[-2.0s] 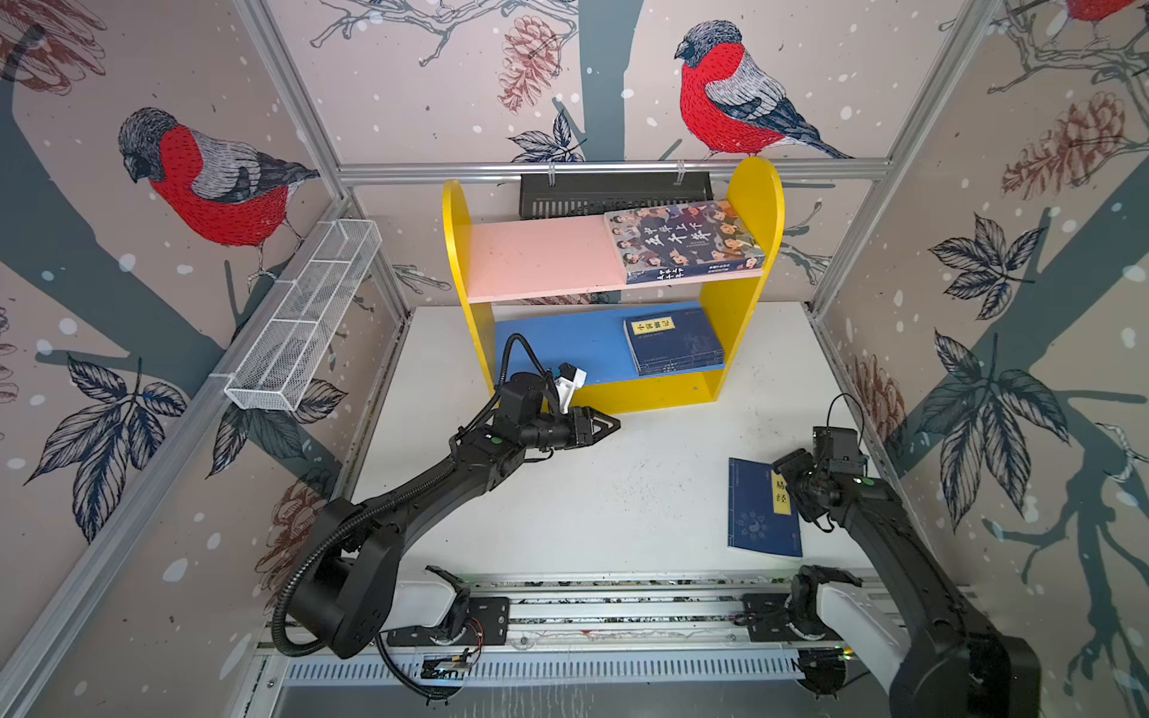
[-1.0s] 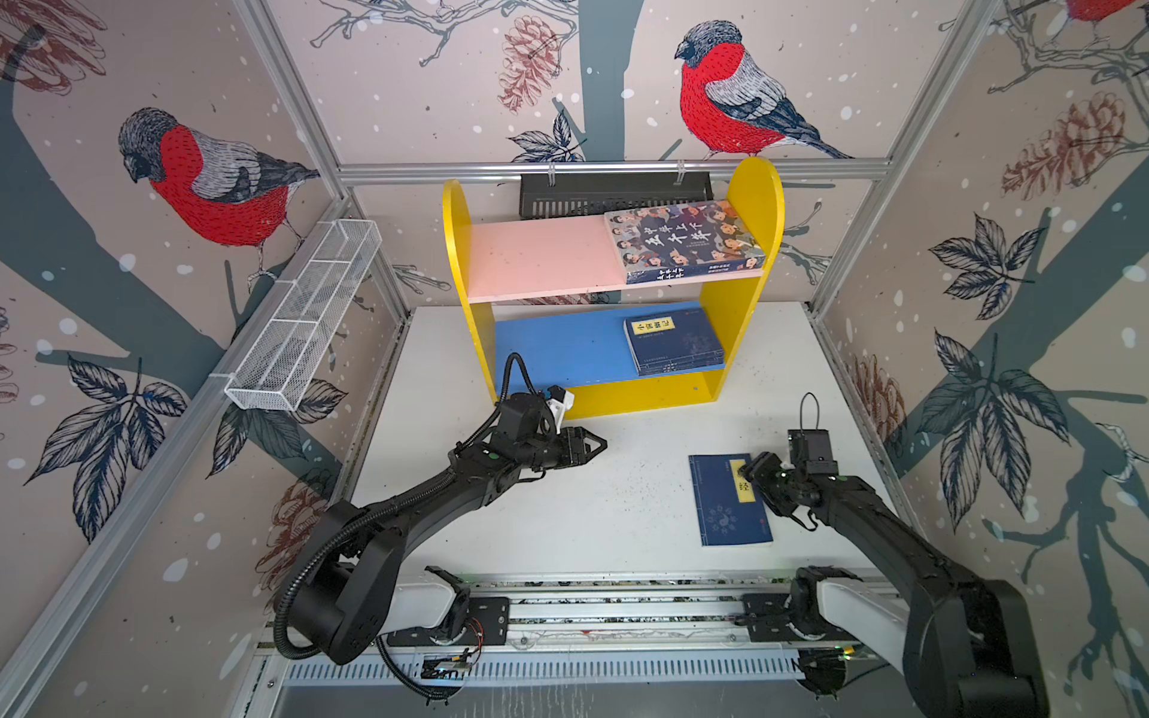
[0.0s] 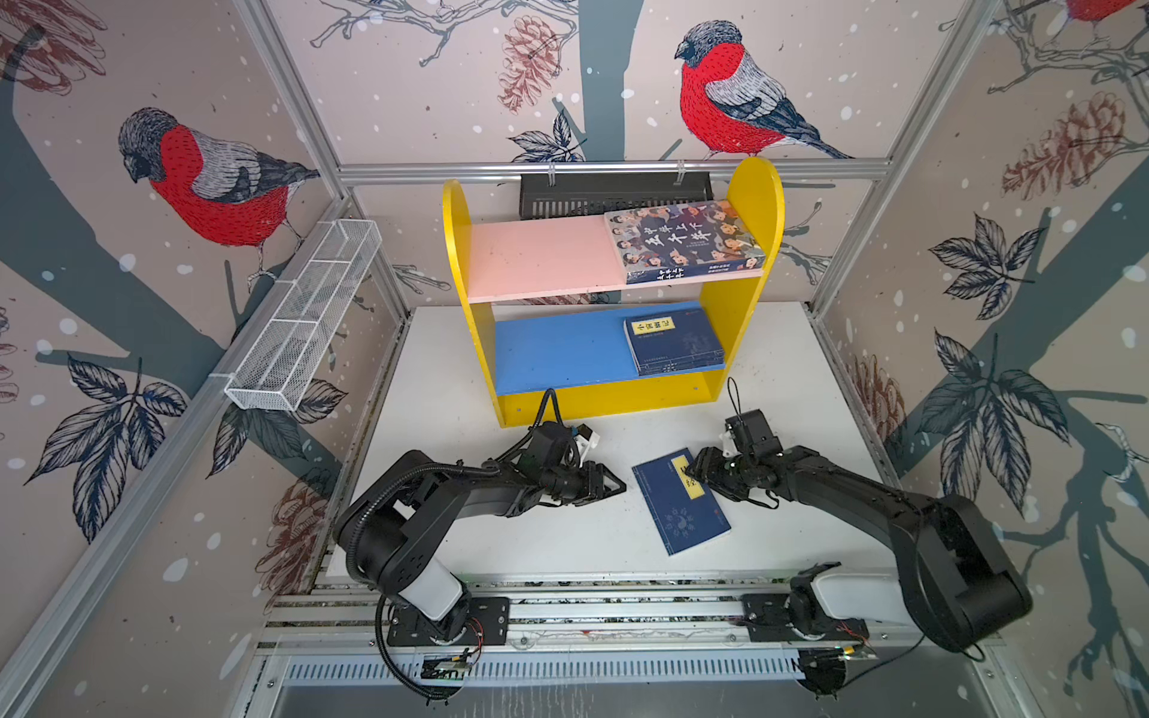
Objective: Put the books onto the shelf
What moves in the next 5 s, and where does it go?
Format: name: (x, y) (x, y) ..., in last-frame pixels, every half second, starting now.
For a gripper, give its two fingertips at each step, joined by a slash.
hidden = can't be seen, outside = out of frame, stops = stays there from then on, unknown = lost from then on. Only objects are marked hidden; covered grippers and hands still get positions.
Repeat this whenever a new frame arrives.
dark blue book with yellow label: (680, 499) (659, 508) (652, 503) (650, 500) (652, 495) (649, 472) (628, 413) (627, 397) (626, 386) stops
robot's left gripper: (612, 493)/(625, 488) (619, 499)/(632, 494) (625, 487)/(637, 484) (627, 485)/(635, 481) (641, 482)/(643, 481) (634, 461)/(636, 461) (609, 401)/(610, 400) (606, 381)/(607, 380) (602, 379)/(603, 378) (599, 382)/(599, 380) (596, 386)/(596, 382)
robot's right gripper: (685, 470)/(705, 483) (670, 487)/(683, 496) (668, 490)/(677, 496) (672, 495)/(678, 500) (669, 489)/(676, 494) (687, 438)/(701, 450) (690, 440)/(699, 454) (652, 447)/(659, 459) (640, 427)/(644, 438) (639, 411)/(641, 419) (641, 403)/(641, 404)

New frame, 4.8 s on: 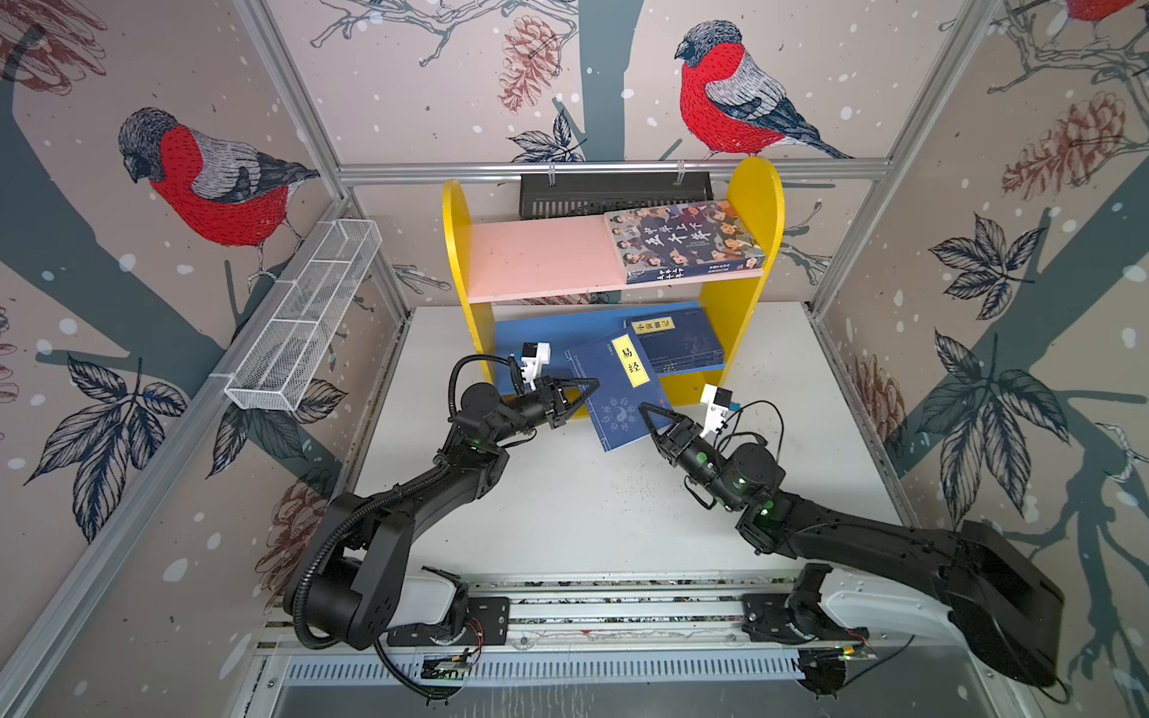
dark blue book with yellow label: (619, 390) (644, 381) (634, 421) (625, 434) (621, 401) (617, 375) (618, 374) (617, 377) (622, 373) (649, 355) (661, 352)
robot's left gripper: (597, 385)/(597, 383) (572, 387)/(575, 377) (582, 398)/(586, 392) (597, 418)/(597, 418) (594, 388)/(594, 388) (587, 367)/(587, 365) (590, 370)/(590, 369) (587, 372)/(587, 371) (586, 373)/(586, 371) (576, 381)/(578, 367) (575, 384)/(578, 370)
robot's right gripper: (640, 406)/(641, 408) (666, 393)/(666, 393) (665, 431)/(666, 431) (657, 433)/(657, 433) (691, 397)/(698, 402) (678, 421)/(683, 428) (658, 415)/(661, 423) (656, 401)/(657, 407) (650, 396)/(651, 396) (686, 373)/(686, 374) (696, 360)/(696, 362)

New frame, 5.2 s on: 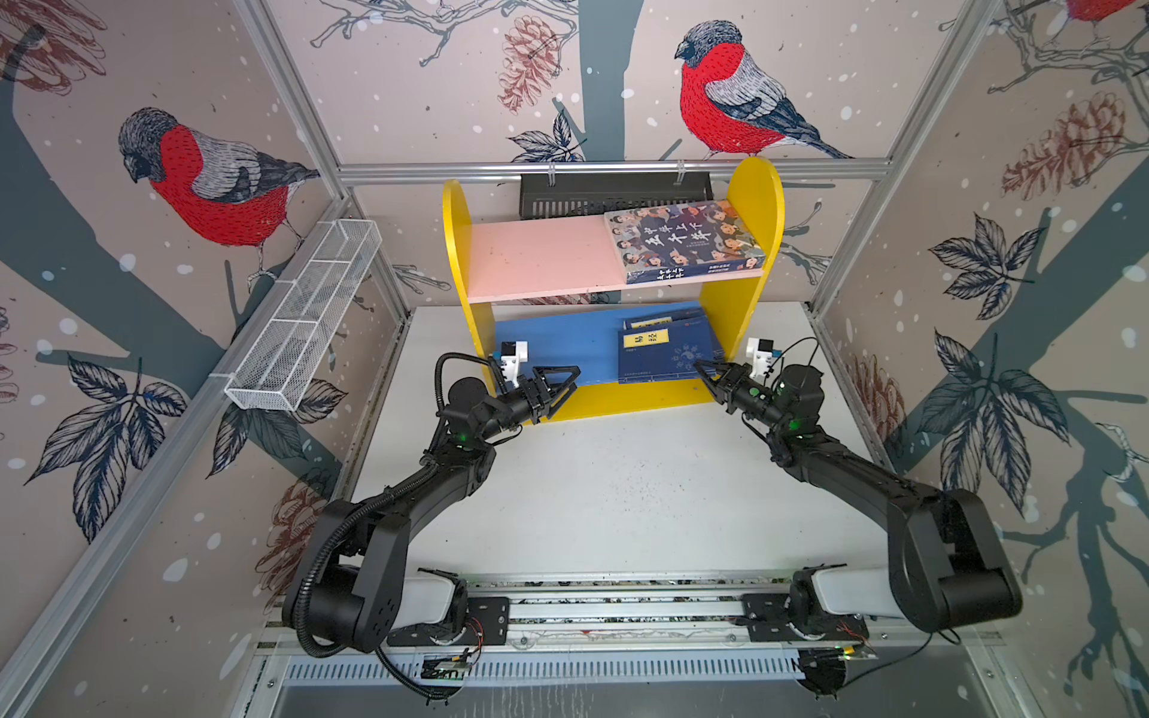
robot's left gripper: (575, 384)/(578, 371) (575, 385)/(578, 372) (574, 386)/(578, 372) (574, 388)/(577, 375) (573, 389)/(576, 376) (572, 389)/(575, 376) (572, 390)/(574, 377) (573, 386)/(577, 375) (602, 374)/(612, 370) (616, 371)/(630, 364) (618, 373)/(632, 364)
robot's right gripper: (697, 364)/(697, 365) (706, 362)/(707, 364) stops

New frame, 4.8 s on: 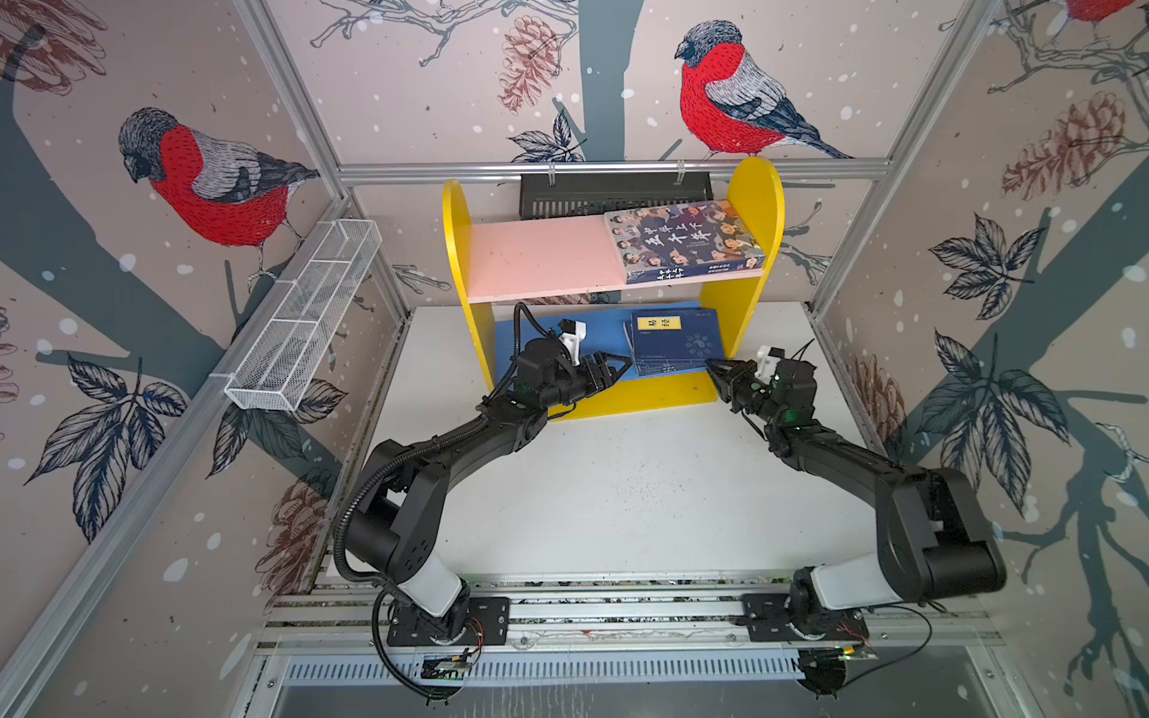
robot's left gripper: (617, 370)/(631, 362) (621, 367)/(635, 359) (623, 364)/(636, 356) (629, 357)/(640, 350) (633, 357)/(642, 351) (636, 357)/(645, 350) (634, 355)/(643, 347) (625, 348)/(638, 339) (625, 354)/(639, 344) (632, 355)/(646, 345) (635, 356)/(647, 345)
robot's right gripper: (709, 359)/(710, 365) (716, 354)/(716, 357) (712, 357)/(713, 365) (689, 373)/(690, 375) stops

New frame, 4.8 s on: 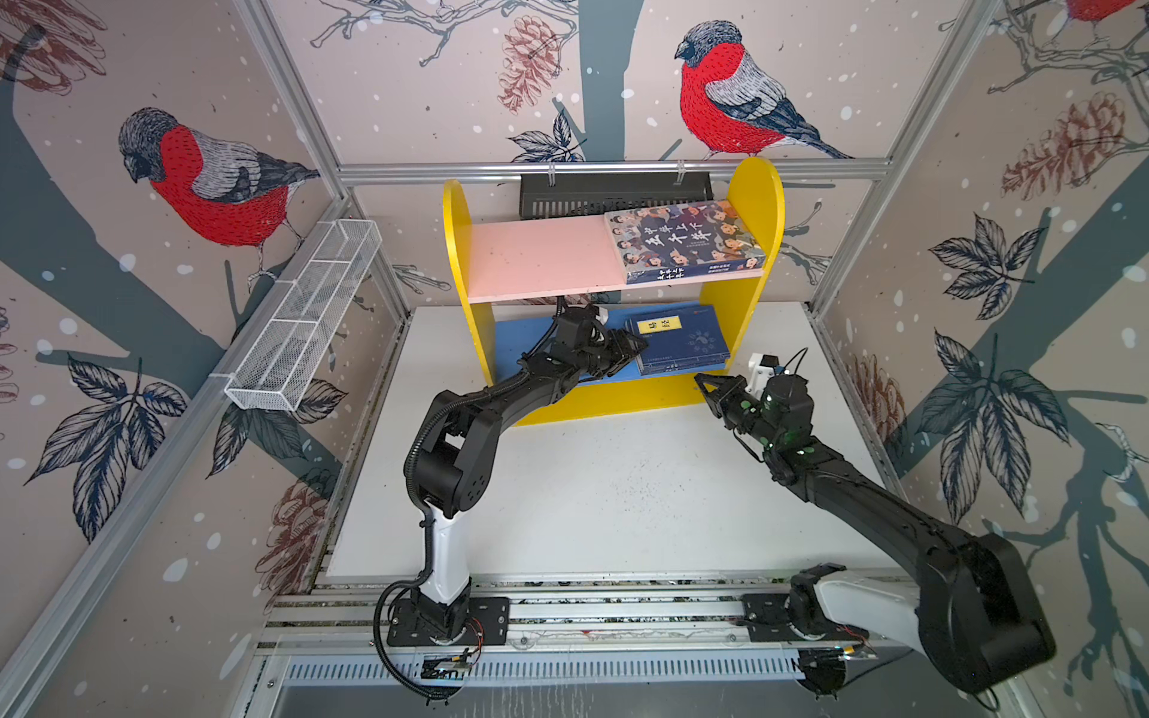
robot's right gripper: (697, 375)/(698, 377) (696, 375)/(697, 377) (696, 375)/(697, 377) (697, 374)/(698, 375) (698, 372)/(699, 374) (699, 372)/(699, 374) (699, 372)/(699, 374) (717, 365)/(717, 365) stops

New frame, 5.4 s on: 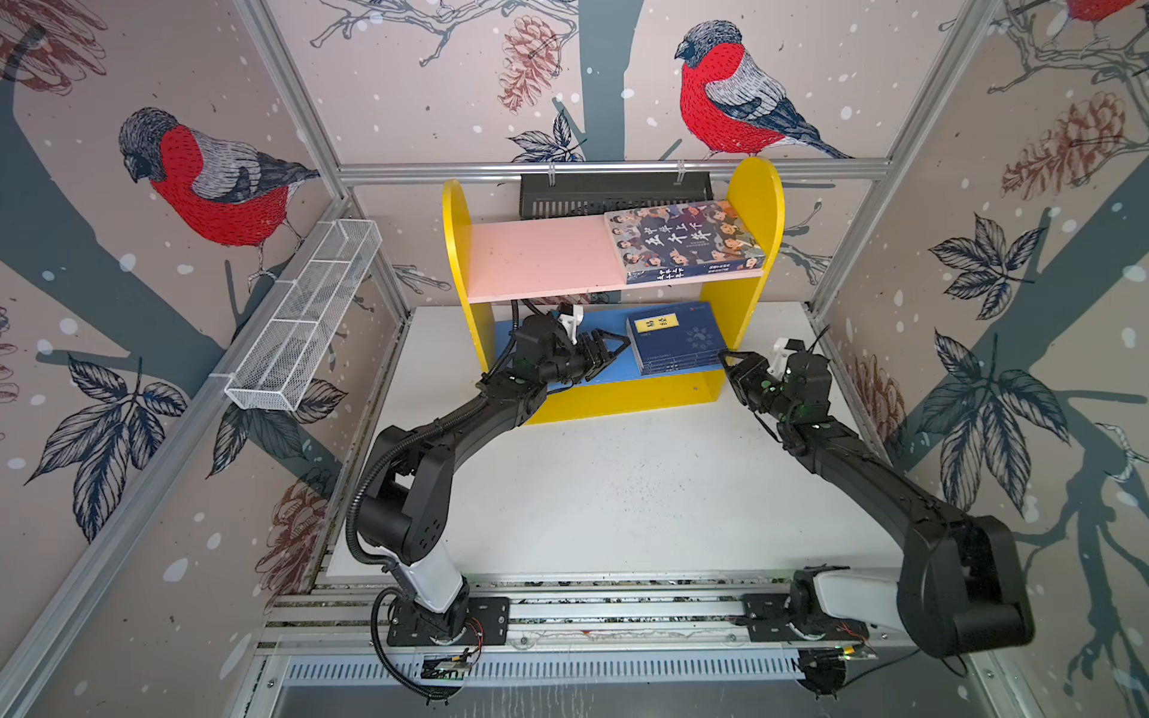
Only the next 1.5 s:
robot's left gripper: (616, 355)/(629, 342) (587, 384)/(616, 392) (482, 399)/(526, 407) (450, 419)/(490, 416)
robot's right gripper: (721, 353)/(727, 367) (747, 378)/(774, 403) (773, 390)/(815, 408) (797, 405)/(841, 425)

